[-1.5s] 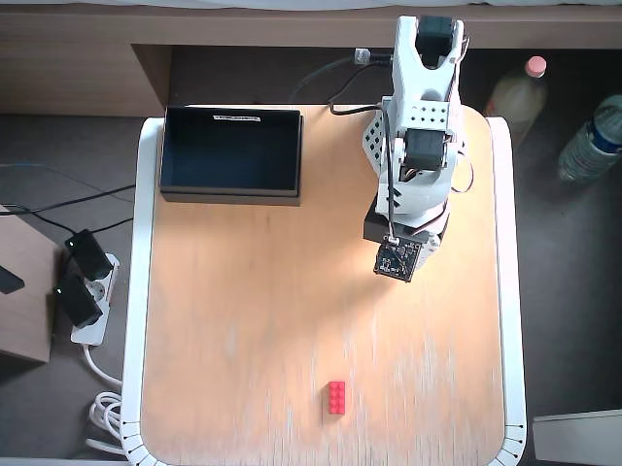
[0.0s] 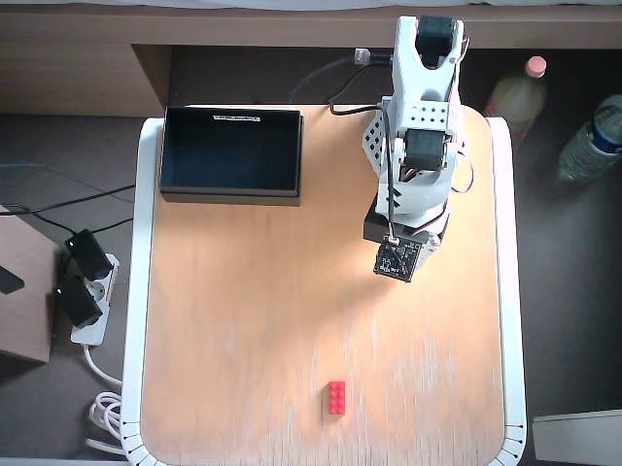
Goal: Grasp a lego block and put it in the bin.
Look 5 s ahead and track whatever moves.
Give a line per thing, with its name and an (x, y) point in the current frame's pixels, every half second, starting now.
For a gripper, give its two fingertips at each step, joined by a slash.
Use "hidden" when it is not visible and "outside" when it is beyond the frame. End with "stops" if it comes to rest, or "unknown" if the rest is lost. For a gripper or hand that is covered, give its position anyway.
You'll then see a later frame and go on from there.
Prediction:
gripper: (407, 349)/(407, 348) (407, 349)/(407, 348) (407, 349)/(407, 348) (408, 349)/(408, 349) (399, 349)/(398, 349) (381, 368)/(381, 367) (331, 398)/(331, 398) (275, 427)/(276, 427) (270, 461)/(271, 459) outside outside

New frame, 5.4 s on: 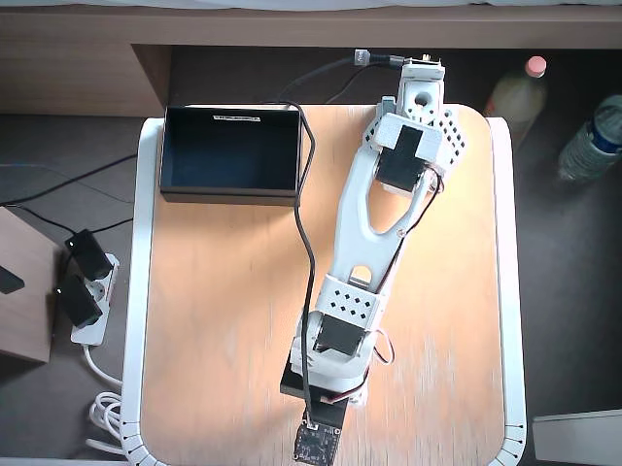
red lego block: hidden hidden hidden hidden hidden hidden (271, 314) (229, 212) (219, 141) (229, 126) (229, 134)
gripper: outside outside outside outside outside outside (195, 404)/(198, 402) (119, 251)/(123, 252) (79, 120)/(84, 123) (86, 87)/(91, 91) (94, 109)/(99, 112)

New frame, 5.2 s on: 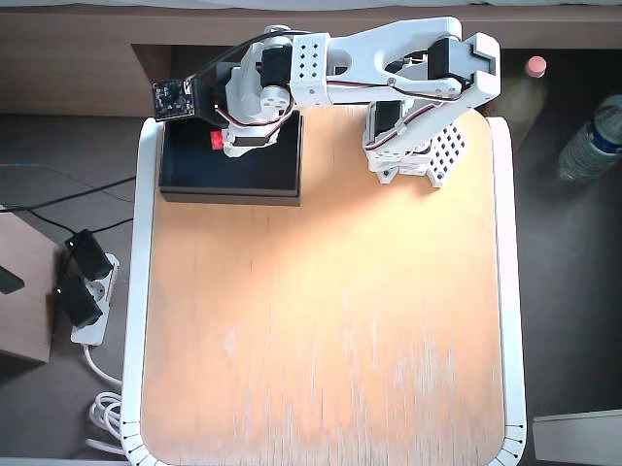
red lego block: (227, 139) (227, 146) (226, 153) stops
gripper: (94, 110)/(99, 113) (91, 108)/(101, 114) (93, 105)/(102, 112) (163, 165)/(162, 169) (242, 254)/(241, 255) (344, 320)/(344, 321) (401, 345)/(401, 345) (409, 350)/(409, 350) stops

